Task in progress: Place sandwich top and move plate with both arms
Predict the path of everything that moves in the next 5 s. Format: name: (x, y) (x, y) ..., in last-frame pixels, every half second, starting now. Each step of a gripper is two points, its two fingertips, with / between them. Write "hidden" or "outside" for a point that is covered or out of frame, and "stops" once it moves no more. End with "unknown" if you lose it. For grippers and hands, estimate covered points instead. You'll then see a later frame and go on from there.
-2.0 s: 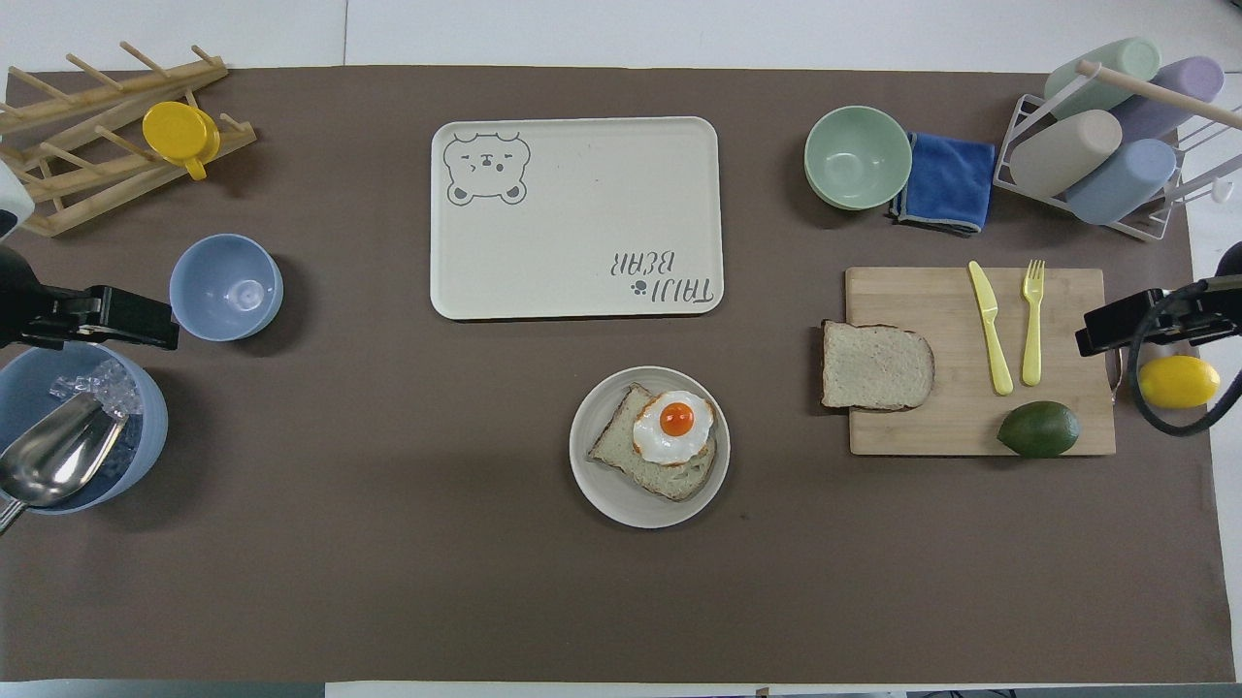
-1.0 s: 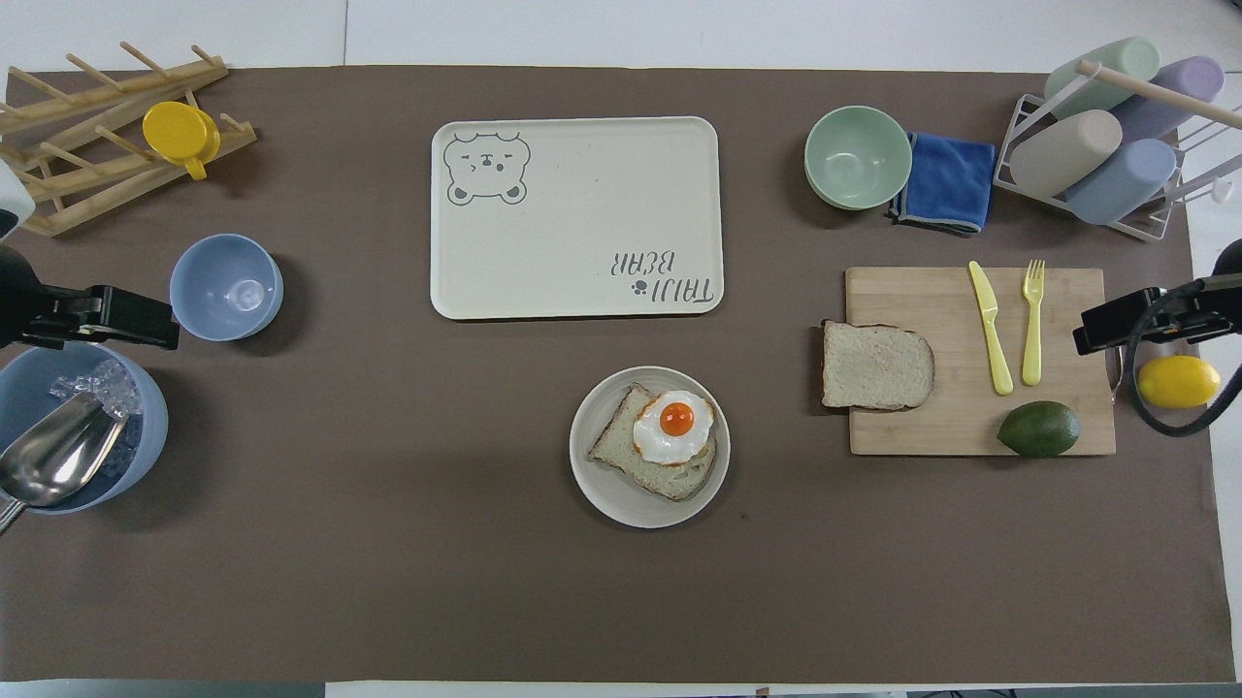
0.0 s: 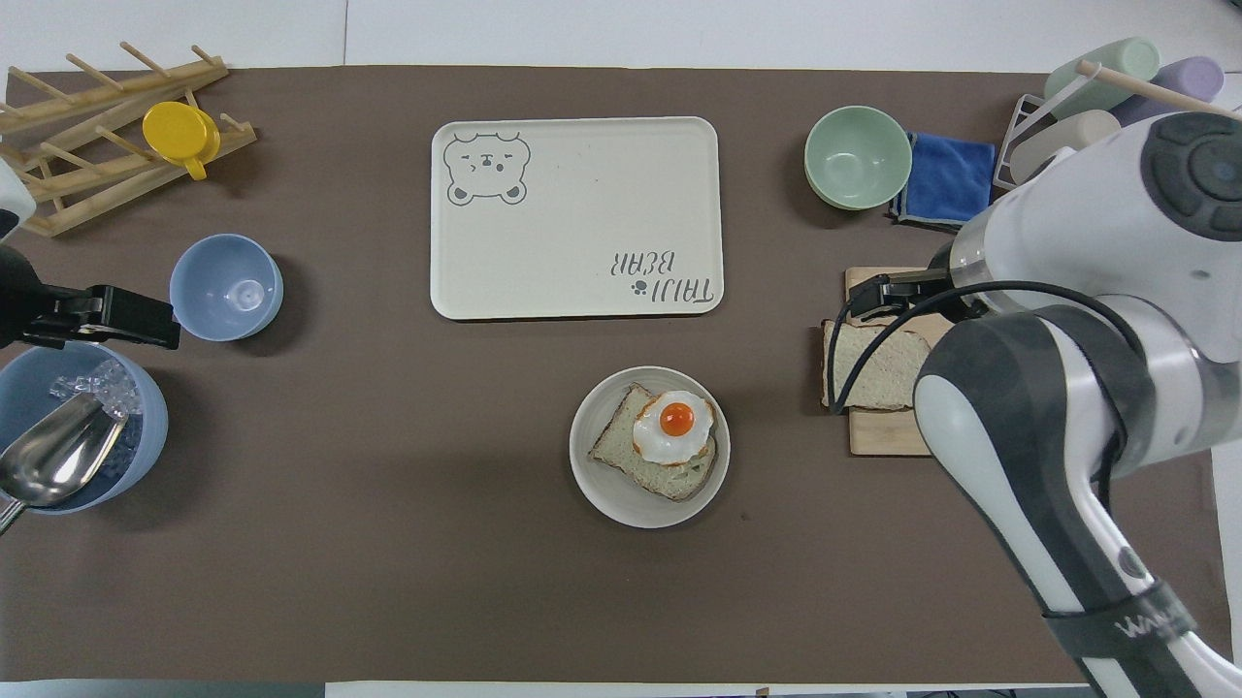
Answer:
plain bread slice: (877, 366) hidden hidden hidden hidden (875, 364) hidden (693, 421) (688, 422) (676, 424) (668, 426)
robot's right gripper: (902, 309)/(823, 311) (861, 342)/(788, 349) (858, 349)/(789, 356) (867, 351)/(802, 359) (867, 358)/(807, 366) (847, 366)/(827, 369) (808, 377)/(798, 379) (699, 414)/(688, 416) (659, 421)/(649, 422) (641, 423)/(631, 424) (636, 428)/(606, 431)

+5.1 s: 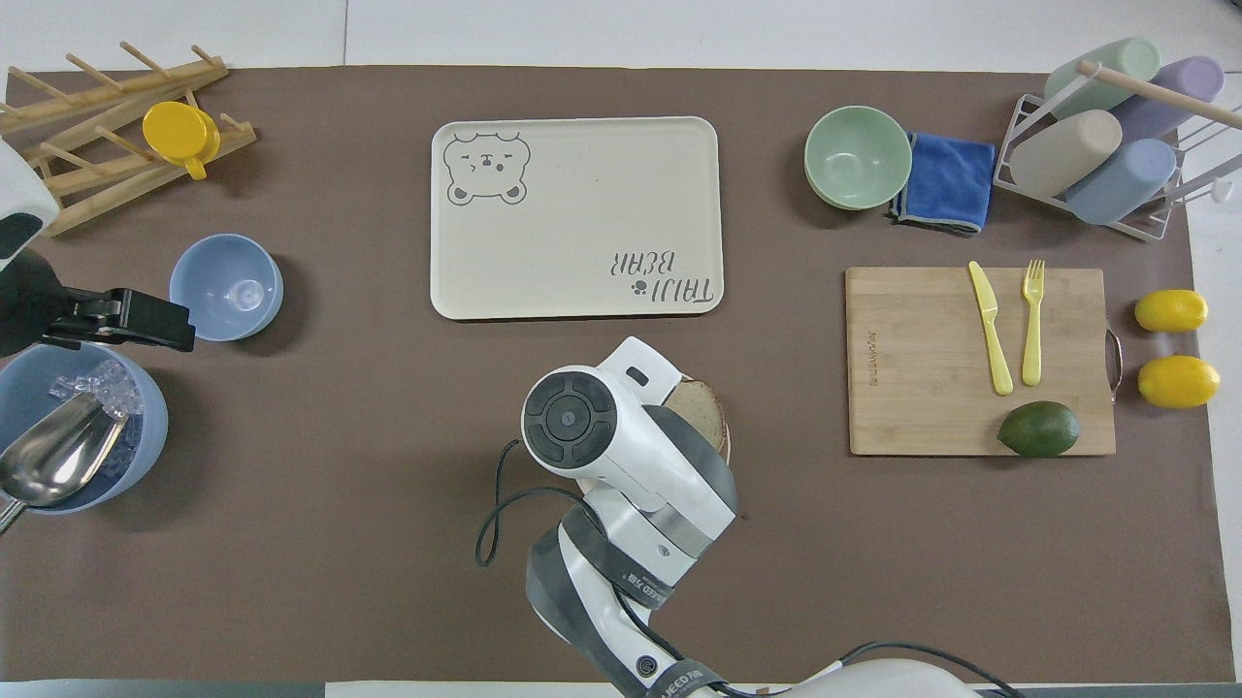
robot's left gripper: (183, 335)/(75, 335) (199, 338)/(93, 336) (298, 341)/(201, 346) (423, 369)/(335, 377) (521, 406)/(441, 416) (580, 434)/(509, 443) (597, 451)/(535, 457) (593, 451)/(543, 456) (591, 451)/(558, 453) (581, 452)/(566, 453) (579, 450)/(574, 450)
robot's right gripper: (638, 428)/(601, 432) (730, 363)/(653, 366) (910, 320)/(814, 317) (1075, 322)/(970, 326) (1138, 326)/(1030, 328) (1160, 325)/(1052, 324) stops

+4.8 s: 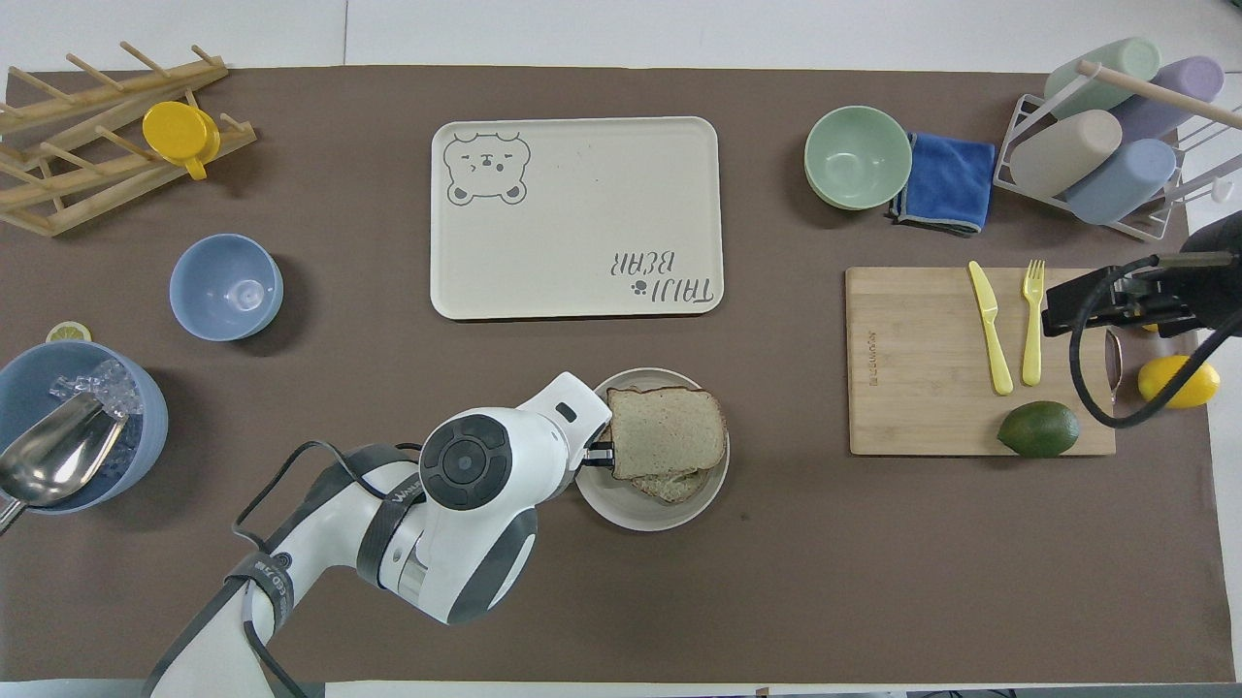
plain bread slice: (666, 432) (666, 432) (670, 420) (675, 406) (656, 354) (608, 258) (588, 207) stops
round white plate: (650, 450) (650, 450) (651, 439) (654, 425) (637, 376) (595, 286) (579, 236) stops
sandwich base bread slice: (652, 446) (652, 446) (654, 435) (657, 422) (640, 374) (597, 280) (582, 228) stops
robot's left gripper: (579, 450)/(574, 450) (579, 449)/(575, 449) (584, 438)/(580, 438) (583, 426)/(579, 426) (560, 382)/(556, 383) (514, 291)/(510, 292) (506, 246)/(503, 248) (510, 242)/(507, 243) (510, 223)/(463, 241) (412, 198)/(342, 218) (310, 217)/(223, 228)

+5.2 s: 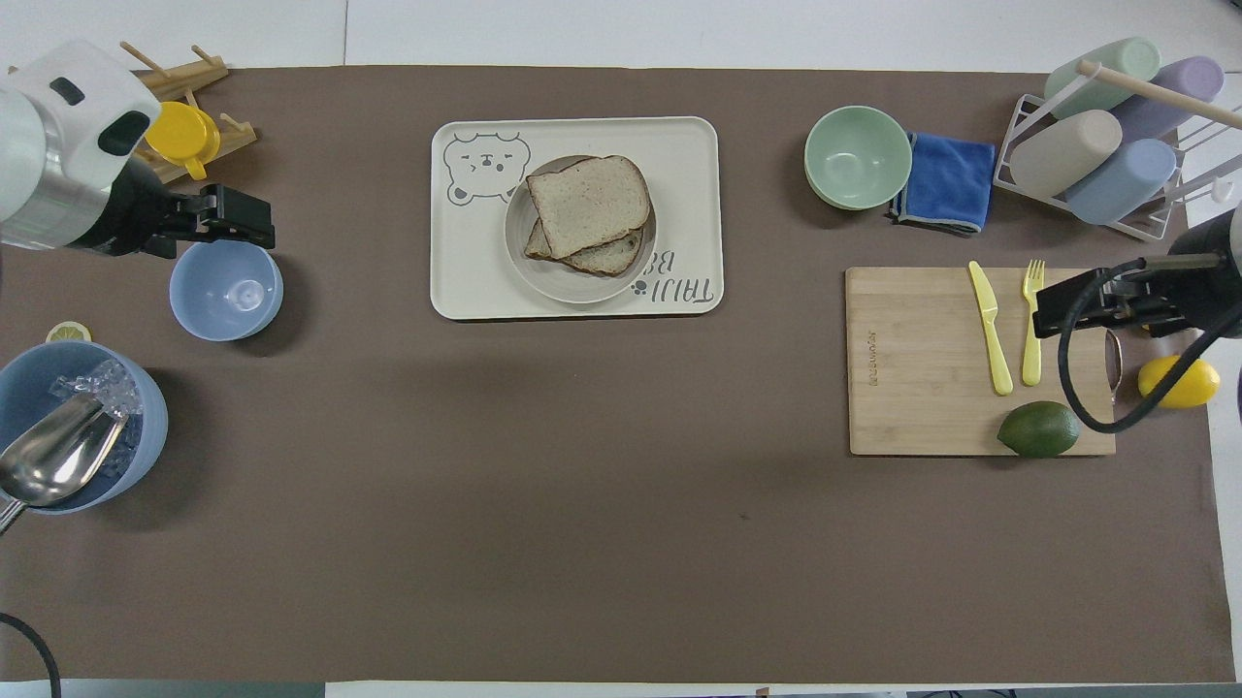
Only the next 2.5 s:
robot's left gripper: (261, 234)/(168, 244) (191, 292)/(86, 302) (169, 328)/(57, 330) (168, 326)/(54, 327) (190, 321)/(82, 322) (192, 322)/(85, 324)

